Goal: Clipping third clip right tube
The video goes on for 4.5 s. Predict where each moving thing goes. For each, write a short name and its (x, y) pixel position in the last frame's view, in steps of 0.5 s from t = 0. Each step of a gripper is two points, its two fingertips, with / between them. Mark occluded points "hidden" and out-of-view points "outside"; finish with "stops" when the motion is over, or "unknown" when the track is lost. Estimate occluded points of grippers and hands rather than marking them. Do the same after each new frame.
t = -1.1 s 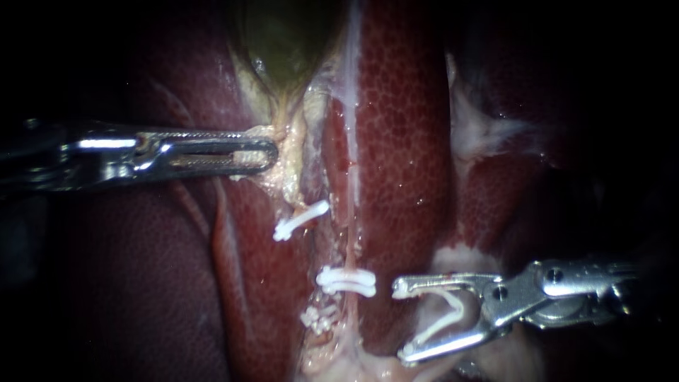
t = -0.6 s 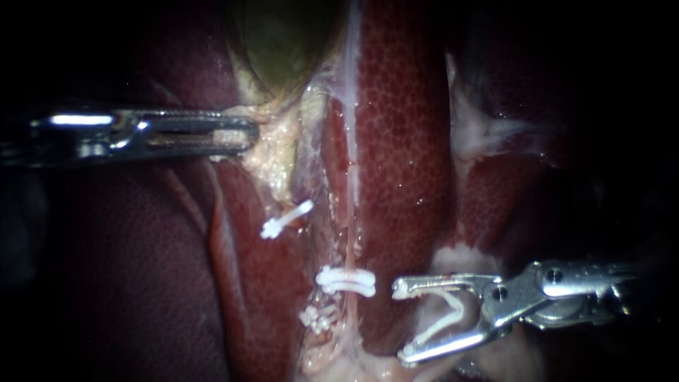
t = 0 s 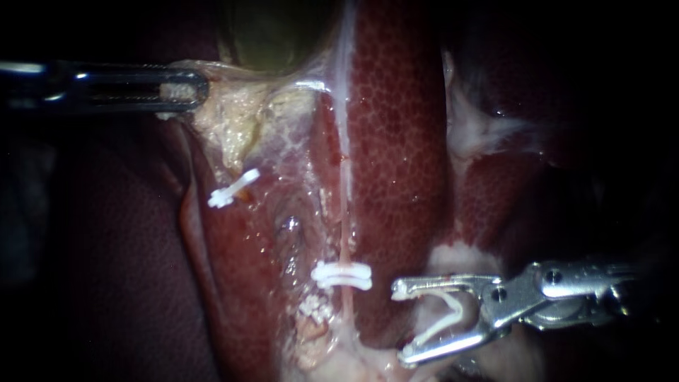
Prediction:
white surgical clip: (436, 317) (422, 293) (408, 269) (386, 241) (372, 229) (364, 232) (339, 239) (333, 242) stops
right gripper: (394, 289)/(401, 360) (383, 266)/(388, 334) (372, 243)/(375, 308) (354, 216)/(353, 276) (342, 205)/(338, 259) (335, 210)/(330, 262) (310, 221)/(305, 267) (303, 225)/(299, 269) (292, 245)/(290, 259) (294, 240)/(294, 253)

